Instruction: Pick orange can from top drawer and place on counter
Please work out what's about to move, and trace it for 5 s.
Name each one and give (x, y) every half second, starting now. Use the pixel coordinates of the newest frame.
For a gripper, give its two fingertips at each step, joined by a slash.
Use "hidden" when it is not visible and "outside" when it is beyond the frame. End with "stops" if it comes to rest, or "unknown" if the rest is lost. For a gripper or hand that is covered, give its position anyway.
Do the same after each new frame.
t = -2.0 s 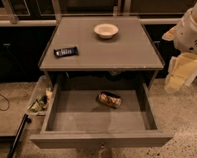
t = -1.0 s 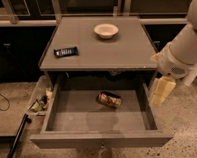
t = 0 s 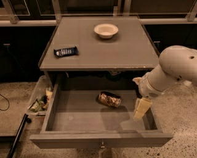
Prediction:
robot gripper: (136, 119)/(133, 80) (132, 119)/(131, 80) (124, 119)/(126, 81) (115, 118)/(119, 81) (109, 117)/(113, 82) (106, 115)/(112, 83) (106, 115)/(114, 83) (105, 110)/(111, 87) (105, 107)/(110, 90) (105, 106)/(109, 92) (106, 107)/(109, 93)

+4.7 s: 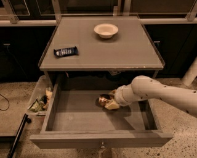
orange can: (110, 102) (111, 102) (116, 95) (124, 84) (134, 71) (133, 64) (133, 56) (133, 48) (131, 45) (128, 44) (126, 45)
robot gripper: (105, 107)/(109, 94) (107, 108)/(109, 93) (112, 102)/(114, 86) (121, 92)/(122, 75) (130, 78)/(131, 60) (129, 71)/(131, 53) (128, 63)/(131, 46) (128, 53)/(131, 38) (126, 50)/(130, 35) (123, 49)/(128, 35) (121, 50)/(125, 37)

